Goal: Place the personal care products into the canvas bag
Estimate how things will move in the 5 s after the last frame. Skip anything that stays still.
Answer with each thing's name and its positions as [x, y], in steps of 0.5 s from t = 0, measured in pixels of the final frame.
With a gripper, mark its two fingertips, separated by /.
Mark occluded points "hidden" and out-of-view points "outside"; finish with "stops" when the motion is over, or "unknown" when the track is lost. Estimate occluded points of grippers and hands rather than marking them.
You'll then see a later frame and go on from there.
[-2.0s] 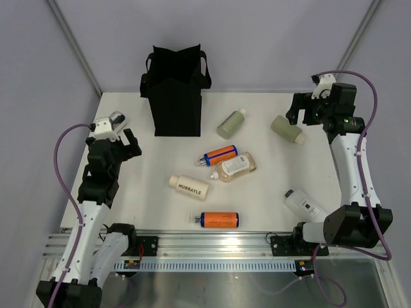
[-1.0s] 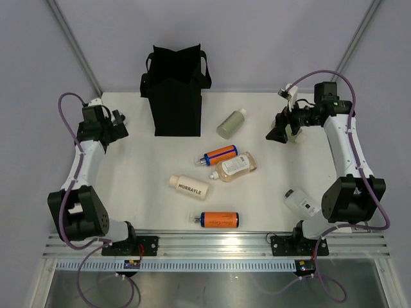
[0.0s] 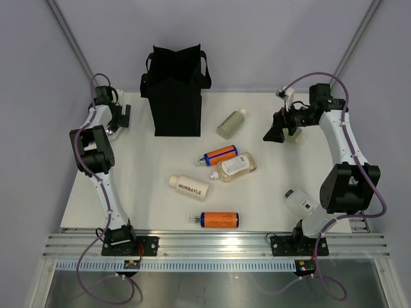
silver bottle: [114, 126] [114, 126] [120, 127] [125, 127] [126, 130] [126, 131] [128, 122] [127, 90] [171, 53] [181, 67] [186, 80]
robot's left gripper: [105, 124]/[124, 126] [106, 130]/[124, 130] [115, 133]/[130, 128] [125, 137]/[137, 133] [126, 140]/[139, 133] [129, 141]/[137, 130] [129, 133]/[136, 121] [122, 97]/[128, 84] [169, 57]/[178, 46] [174, 72]/[183, 61] [172, 73]/[184, 63]
robot's right gripper: [264, 139]/[272, 128] [263, 135]/[272, 125] [262, 139]/[270, 130] [262, 145]/[271, 135] [263, 155]/[272, 143] [262, 155]/[271, 144] stops

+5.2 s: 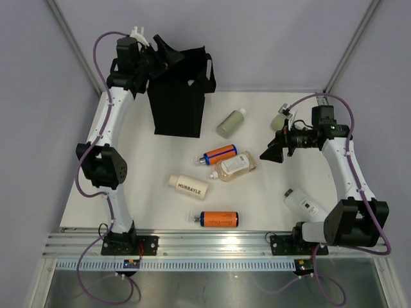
clear amber soap bottle: [234, 167] [234, 167] [234, 166] [232, 165] [233, 171] [237, 175] [236, 177] [235, 179] [236, 178] [234, 170] [229, 165]
orange and blue pump bottle: [218, 155] [218, 155] [218, 155] [216, 153] [214, 147] stops
robot's left gripper: [169, 66]/[182, 56] [159, 59]/[175, 52] [121, 99]/[145, 99] [146, 173]/[162, 164] [153, 173]/[167, 165] [155, 177]/[169, 168] [156, 179]/[169, 169] [157, 179]/[169, 169] [157, 179]/[169, 169] [158, 178]/[170, 169] [173, 174]/[186, 166]
robot's right gripper: [261, 157]/[268, 147] [261, 159]/[268, 148] [250, 180]/[245, 160] [241, 171]/[236, 152] [241, 179]/[234, 163] [240, 183]/[239, 167] [231, 156]/[231, 156] [232, 188]/[233, 169] [232, 189]/[233, 172] [235, 169]/[243, 164] [230, 162]/[235, 161]

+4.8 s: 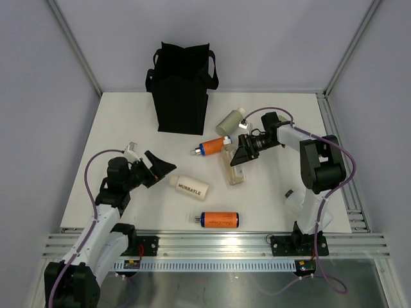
clear amber soap bottle: [232, 162] [223, 177] [219, 184] [219, 182] [222, 178] [229, 168] [232, 166] [232, 164] [230, 165] [223, 151] [207, 113]
orange and blue pump bottle: [213, 146] [211, 143] [207, 146] [205, 152] [205, 153] [209, 141] [211, 138] stops
robot's left gripper: [164, 174]/[175, 166] [205, 154]/[223, 152] [197, 176]/[216, 170] [162, 166]/[181, 154] [168, 171]/[185, 162] [201, 173]/[219, 167] [225, 171]/[244, 167] [224, 175]/[239, 174] [230, 177]/[238, 177] [223, 175]/[230, 174] [232, 142]/[235, 138]
robot's right gripper: [231, 164]/[236, 163] [232, 160]/[232, 160] [224, 175]/[234, 166] [212, 182]/[224, 169] [208, 183]/[221, 172] [222, 167]/[235, 165] [225, 163]/[235, 168] [225, 162]/[233, 168] [233, 166]/[240, 168] [248, 159]/[254, 156] [260, 145]/[267, 142]

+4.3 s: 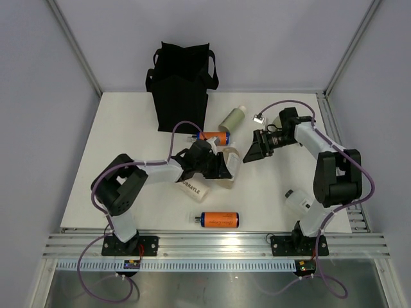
clear amber soap bottle: [229, 166] [213, 128] [198, 90] [186, 65] hidden hidden hidden hidden hidden hidden hidden
green bottle with cream cap: [288, 130] [288, 130] [288, 130] [288, 130] [288, 130] [289, 130] [284, 134] [268, 144] [221, 101] [184, 64] [191, 62]
robot's left gripper: [224, 176]/[231, 176] [228, 156]/[233, 154] [224, 94]/[226, 89] [191, 75]/[189, 60] [185, 52]/[185, 47] [148, 106]/[166, 103] [144, 156]/[162, 151] [149, 168]/[163, 157] [152, 173]/[164, 160] [152, 175]/[163, 162] [154, 181]/[165, 168]
robot's right gripper: [243, 161]/[248, 159] [255, 149]/[262, 145] [261, 142]/[268, 141] [261, 145]/[268, 143] [265, 141]/[277, 139] [282, 128]/[296, 118] [281, 138]/[290, 130] [260, 143]/[268, 150] [212, 98]/[217, 109] [174, 55]/[183, 62] [177, 56]/[195, 55]

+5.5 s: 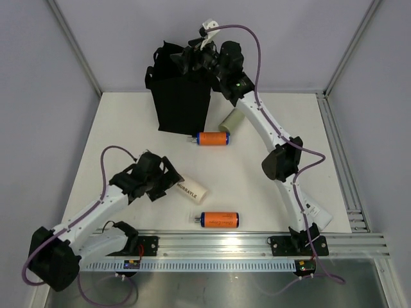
cream Murrayle bottle: [189, 187] [191, 185] [198, 167] [196, 108] [188, 59] [190, 61] [199, 77] stops
orange and blue pump bottle: [217, 219] [217, 219] [217, 219] [217, 219] [217, 219] [217, 219] [217, 219] [217, 219] [217, 219] [216, 214] [221, 197]
robot's left gripper: [165, 192]/[182, 179] [186, 195]/[200, 183] [196, 179]/[205, 170] [207, 109]/[211, 100] [185, 57]/[187, 42] [182, 68]/[187, 48] [174, 55]/[183, 36] [123, 102]/[145, 95] [125, 160]/[145, 153] [129, 165]/[148, 157] [133, 171]/[151, 161]
robot's right gripper: [171, 56]/[189, 43] [230, 106]/[240, 93] [253, 162]/[259, 152] [253, 168]/[259, 160] [253, 166]/[262, 159] [253, 167]/[262, 159] [242, 184]/[245, 168] [226, 220]/[218, 199] [216, 228]/[212, 206] [215, 223]/[212, 209] [215, 205]/[218, 194]

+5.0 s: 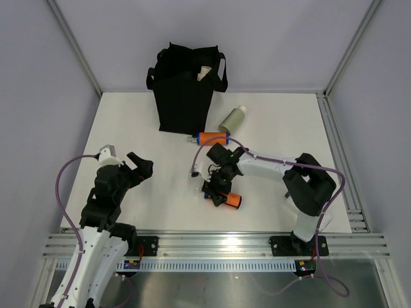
orange and blue pump bottle: [221, 197] [218, 157] [212, 81] [205, 44] [196, 73] hidden hidden hidden hidden hidden hidden
white bottle with black cap: [308, 209] [308, 209] [308, 209] [308, 209] [308, 209] [308, 209] [308, 209] [308, 208] [304, 205] [294, 196] [270, 169]
robot's left gripper: [133, 171]/[151, 161] [136, 172]/[153, 162] [138, 173]/[154, 163] [145, 171]/[161, 162] [150, 175]/[165, 166] [151, 174]/[165, 165] [159, 173]/[173, 165] [168, 173]/[180, 166] [169, 172]/[182, 165] stops
robot's right gripper: [215, 205]/[218, 194] [211, 162]/[215, 154] [201, 81]/[211, 72] [193, 36]/[206, 28] [181, 52]/[198, 42] [216, 50]/[233, 32] [288, 178]/[300, 163] [294, 208]/[307, 195] [289, 212]/[302, 198] [283, 201]/[295, 191] [254, 161]/[265, 157]

